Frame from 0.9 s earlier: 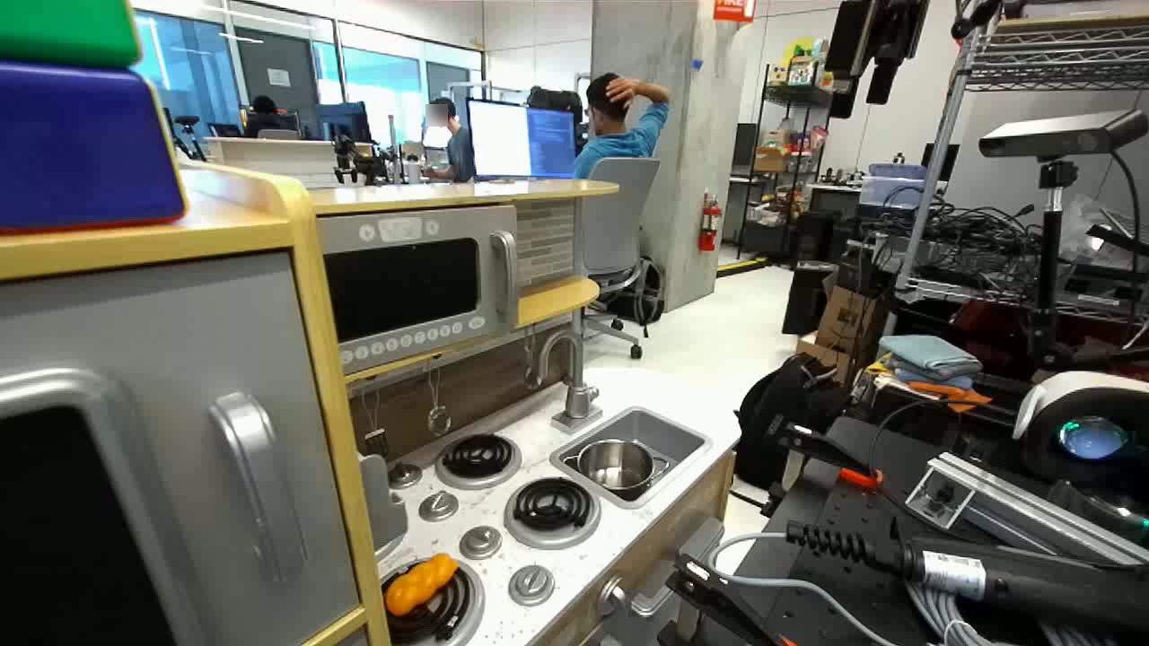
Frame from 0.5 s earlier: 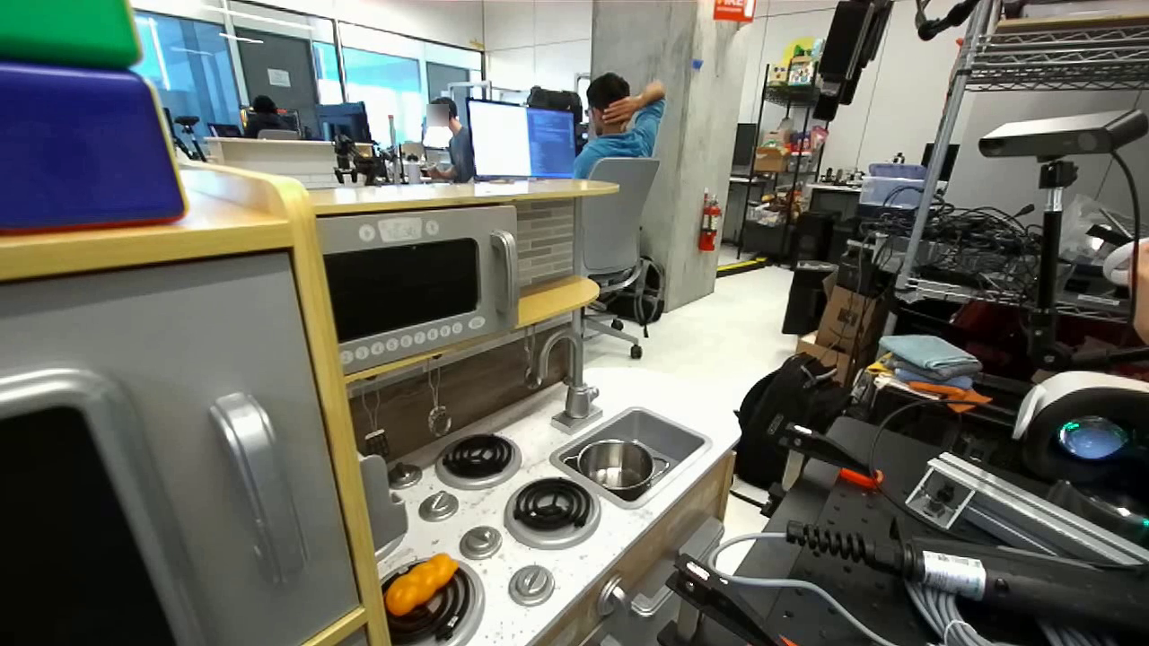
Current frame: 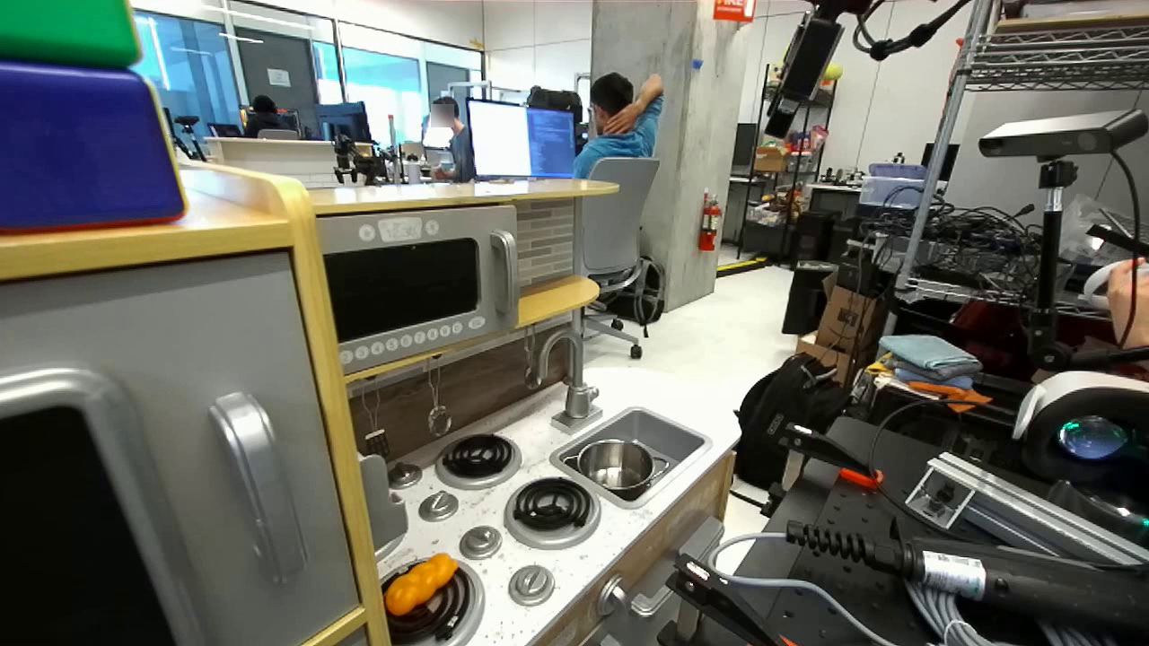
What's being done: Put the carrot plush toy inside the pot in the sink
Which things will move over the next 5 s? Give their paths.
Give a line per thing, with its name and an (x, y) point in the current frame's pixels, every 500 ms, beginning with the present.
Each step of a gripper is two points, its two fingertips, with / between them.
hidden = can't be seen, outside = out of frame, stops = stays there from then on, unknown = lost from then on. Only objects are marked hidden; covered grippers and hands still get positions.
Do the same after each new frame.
gripper: (777, 119)/(776, 136) (712, 149)/(730, 162) (699, 167)/(721, 175) (688, 182)/(713, 193) (602, 295)/(630, 329) (539, 375)/(554, 422) (544, 380)/(580, 424) (531, 430)/(584, 472) (529, 438)/(580, 481) (463, 479)/(504, 529) (411, 503)/(440, 557)

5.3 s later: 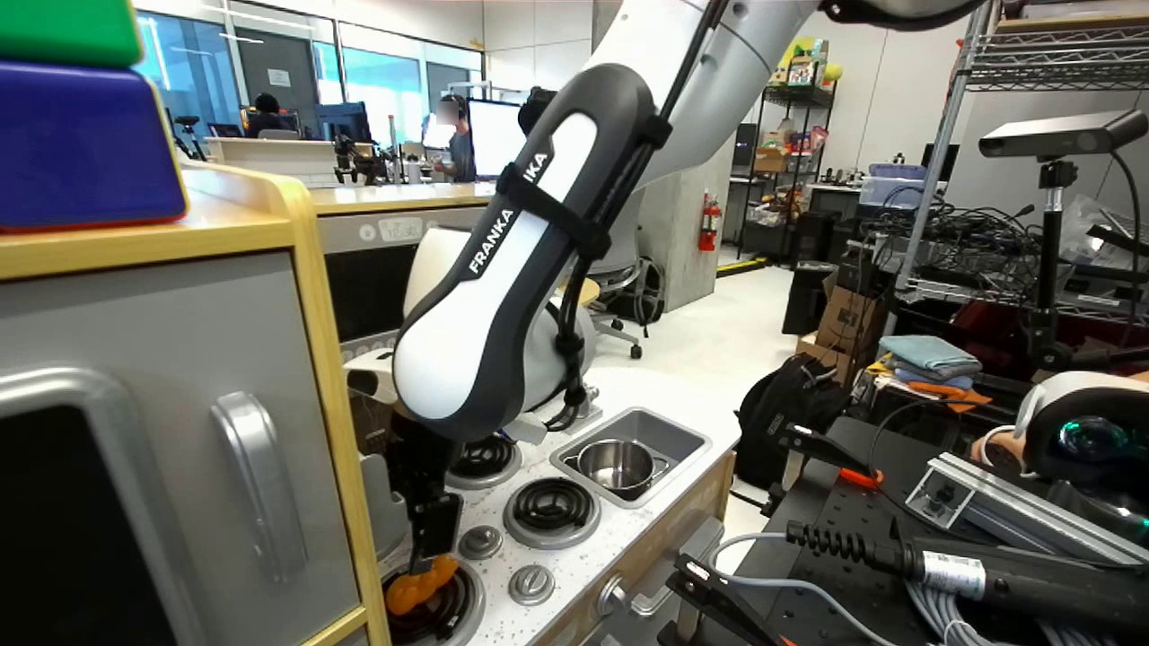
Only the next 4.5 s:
orange carrot plush toy: (420, 583) (420, 583) (418, 581) (422, 568) (445, 544) (551, 482) (606, 463) (640, 453) (616, 465) (612, 477)
gripper: (399, 511)/(422, 566) (425, 532)/(443, 580) (429, 555)/(445, 599) (428, 561)/(436, 583) (454, 532)/(463, 552) (559, 477)/(568, 492) (629, 439)/(634, 454) (653, 448)/(654, 464) (625, 461)/(624, 477) (613, 455)/(611, 483)

